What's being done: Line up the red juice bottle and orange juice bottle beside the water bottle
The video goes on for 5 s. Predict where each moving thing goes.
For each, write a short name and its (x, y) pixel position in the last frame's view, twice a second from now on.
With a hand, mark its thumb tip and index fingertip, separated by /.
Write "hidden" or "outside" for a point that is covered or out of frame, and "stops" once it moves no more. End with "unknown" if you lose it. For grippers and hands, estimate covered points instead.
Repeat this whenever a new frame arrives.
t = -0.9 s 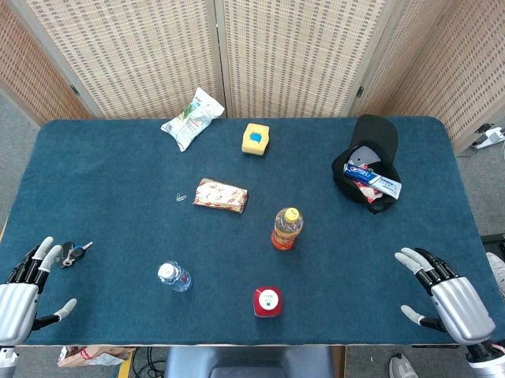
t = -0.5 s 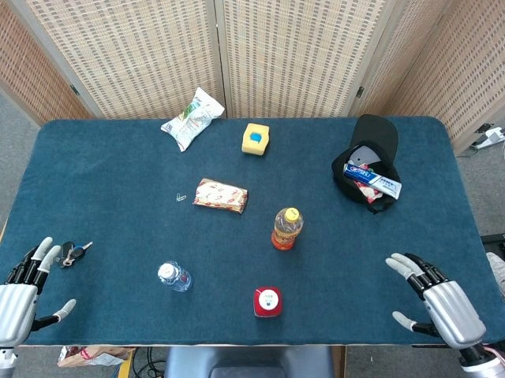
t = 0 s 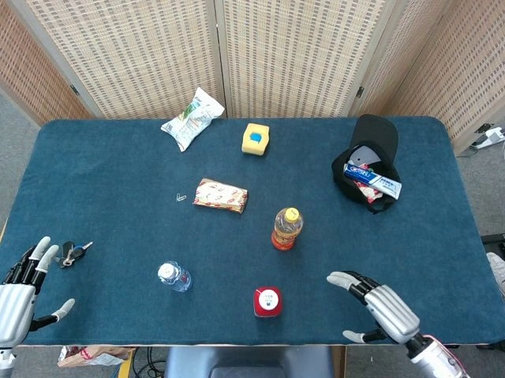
red juice bottle: (267, 302) (267, 302) (267, 302) (262, 293) (240, 278) (225, 275) (228, 270) (231, 267) stops
left robot hand: (73, 300)/(57, 246) (69, 301)/(52, 247) (65, 301)/(48, 247) (63, 300)/(45, 247) (62, 302)/(43, 248) (59, 303)/(41, 249) (60, 303)/(42, 249) (64, 301)/(47, 248) (67, 301)/(51, 248) stops
right robot hand: (344, 333)/(328, 279) (302, 329)/(284, 275) (274, 325)/(257, 279) (261, 310)/(248, 277) (238, 292)/(227, 263) (222, 290)/(213, 261) (228, 287)/(213, 249) (253, 292)/(235, 244) (289, 271)/(280, 214) (304, 252)/(303, 193) (299, 250)/(301, 193)

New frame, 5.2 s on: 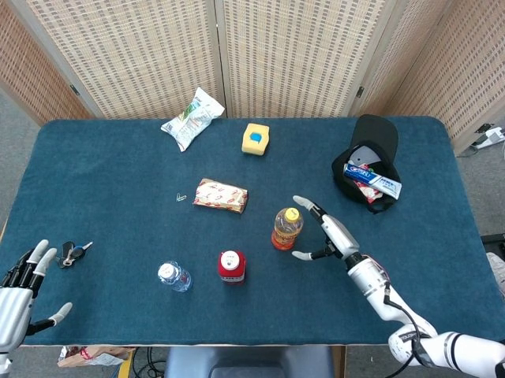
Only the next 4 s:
orange juice bottle: (286, 228) (285, 230) (284, 237) (287, 256) stops
left robot hand: (71, 304)/(55, 250) (68, 304)/(52, 250) (67, 304)/(50, 250) (69, 304)/(54, 250) (70, 305)/(54, 251) (71, 305)/(55, 251) (72, 302)/(56, 249) (71, 298)/(56, 245) (79, 298)/(65, 245)
right robot hand: (293, 253)/(294, 198) (283, 247)/(281, 205) (279, 247)/(273, 220) (283, 268)/(273, 239) (282, 275)/(273, 242) (285, 281)/(278, 229) (296, 283)/(290, 224) (350, 260)/(350, 215) (421, 272)/(425, 228)

